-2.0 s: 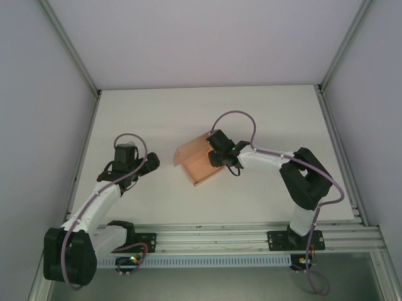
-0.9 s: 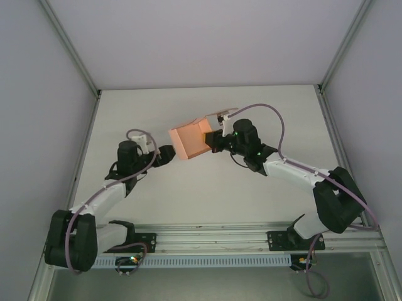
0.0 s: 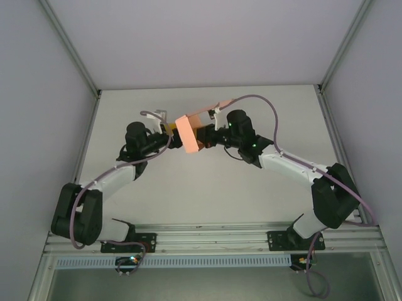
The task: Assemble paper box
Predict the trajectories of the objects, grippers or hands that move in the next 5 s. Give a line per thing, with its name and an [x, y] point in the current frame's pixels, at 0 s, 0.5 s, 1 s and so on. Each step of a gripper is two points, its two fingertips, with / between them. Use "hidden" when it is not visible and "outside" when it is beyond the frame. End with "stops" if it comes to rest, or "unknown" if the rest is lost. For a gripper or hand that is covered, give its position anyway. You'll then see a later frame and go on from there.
brown cardboard box: [195, 130] [204, 138] [212, 147] [214, 157] [214, 157] [214, 157] [214, 156] [212, 149] [212, 136] [210, 138] [209, 145]
robot's left gripper: [182, 123]/[194, 127] [174, 129]/[192, 132] [128, 159]/[151, 153] [137, 156]/[159, 151] [159, 141]/[180, 146] [184, 135]/[195, 144] [193, 142]/[195, 143] [194, 133]/[194, 134] [196, 120]/[196, 120] [198, 125]/[198, 125] [197, 134]/[198, 134]
robot's right gripper: [192, 131]/[192, 131] [199, 134]/[199, 134] [228, 155]/[228, 155] [225, 166]/[234, 165] [220, 153]/[241, 145] [222, 141]/[233, 127] [229, 143]/[233, 138] [231, 136]/[231, 136] [228, 122]/[228, 122] [226, 126]/[226, 126] [226, 134]/[227, 134]

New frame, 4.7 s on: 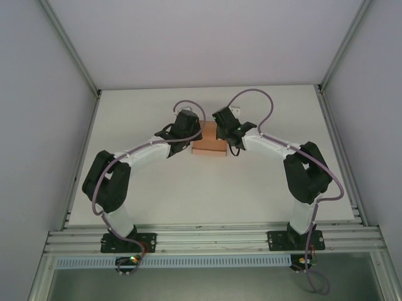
brown cardboard box: [210, 139] [208, 150] [207, 161] [205, 159] [206, 159] [207, 161] [203, 160] [198, 158] [200, 155] [214, 149] [223, 152]
robot's left gripper: [197, 126]/[197, 126] [192, 148]/[201, 148] [181, 145]/[203, 145] [172, 144]/[190, 139] [188, 152]/[197, 148] [190, 154]/[196, 151] [186, 153]/[188, 151] [183, 153]/[185, 151] [180, 153]/[186, 148] [197, 135]/[213, 152] [210, 150]/[216, 173]
robot's right gripper: [225, 128]/[225, 128] [225, 140]/[225, 140] [221, 148]/[222, 147] [220, 154]/[223, 154] [217, 162]/[225, 158] [218, 173]/[237, 164] [216, 149]/[235, 149] [200, 152]/[213, 155] [201, 149]/[206, 152] [222, 139]/[227, 145] [226, 145]/[229, 153]

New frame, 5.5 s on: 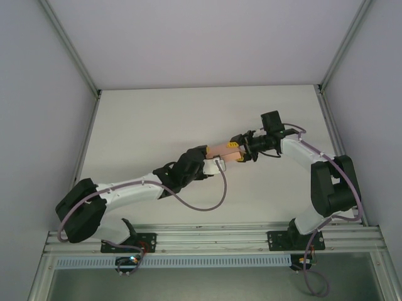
brown cardboard box: [223, 153] [220, 150] [213, 158] [211, 164] [210, 166] [210, 164] [210, 162] [208, 161] [206, 161] stops
robot's left gripper: [210, 147]/[214, 161] [208, 148]/[211, 157] [200, 155]/[202, 165] [199, 163]/[200, 172] [200, 163]/[201, 171] [201, 161]/[203, 169] [201, 159]/[203, 168] [200, 150]/[206, 170] [179, 143]/[195, 161] [176, 149]/[184, 155] [183, 152]/[185, 153]
robot's right gripper: [226, 146]/[230, 155] [226, 140]/[235, 159] [239, 137]/[256, 131] [224, 153]/[233, 143] [225, 154]/[226, 153] [226, 151]/[226, 151] [225, 150]/[225, 150] [222, 149]/[222, 149] stops

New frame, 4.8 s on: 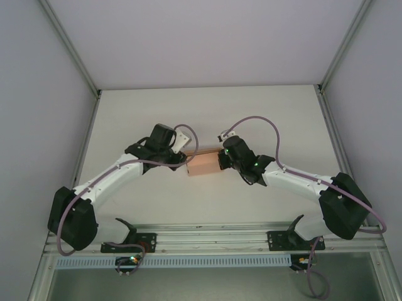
brown cardboard box: [205, 162] [203, 160] [204, 162] [204, 163] [205, 166] [206, 169] [209, 171] [210, 173] stops
robot's left gripper: [180, 151]/[185, 155] [186, 150]/[186, 150] [187, 155]/[187, 155] [188, 154]/[188, 154] [189, 158]/[189, 158] [189, 162]/[189, 162] [191, 164]/[191, 164] [192, 165]/[193, 165] [185, 168]/[198, 171] [174, 158]/[194, 156] [185, 169]/[196, 166]
robot's right gripper: [220, 151]/[220, 151] [220, 152]/[220, 152] [221, 153]/[221, 153] [220, 155]/[220, 155] [221, 157]/[221, 157] [222, 159]/[222, 159] [214, 160]/[226, 157] [222, 157]/[233, 156] [223, 161]/[233, 162] stops

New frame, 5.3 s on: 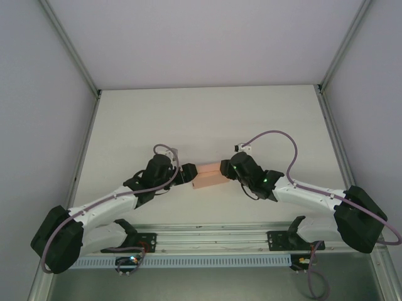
brown cardboard box: [210, 175] [210, 175] [211, 175] [213, 174] [216, 174] [217, 176] [218, 179] stops
robot's left gripper: [185, 170]/[197, 167] [188, 167]/[198, 165] [191, 169]/[198, 168] [196, 169]/[200, 169] [197, 167]/[203, 167] [199, 168]/[203, 168] [201, 170]/[204, 170] [196, 170]/[205, 169] [196, 171]/[201, 171] [200, 171]/[202, 170] [201, 169]/[204, 169]
robot's right gripper: [222, 163]/[231, 164] [222, 163]/[232, 163] [222, 163]/[231, 164] [222, 163]/[231, 163] [223, 162]/[235, 161] [227, 162]/[236, 162] [227, 168]/[235, 168] [229, 169]/[237, 169] stops

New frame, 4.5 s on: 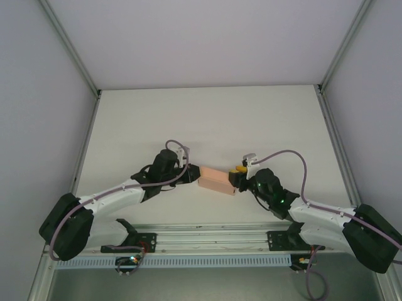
brown cardboard box: [217, 180] [220, 181] [222, 183] [224, 184] [224, 184] [224, 184] [224, 184] [224, 183] [224, 183] [225, 183] [225, 180]
robot's left gripper: [200, 171]/[202, 170] [201, 169]/[204, 169] [200, 171]/[210, 170] [202, 168]/[210, 169] [205, 171]/[210, 172] [205, 171]/[210, 172] [206, 170]/[210, 171] [209, 171]/[209, 171] [205, 171]/[210, 172] stops
robot's right gripper: [228, 171]/[235, 168] [228, 172]/[234, 167] [229, 169]/[240, 163] [237, 165]/[248, 163] [237, 180]/[245, 180] [236, 183]/[244, 183] [237, 184]/[244, 184] [236, 185]/[243, 185] [238, 186]/[245, 186] [241, 186]/[243, 186] [240, 183]/[244, 183]

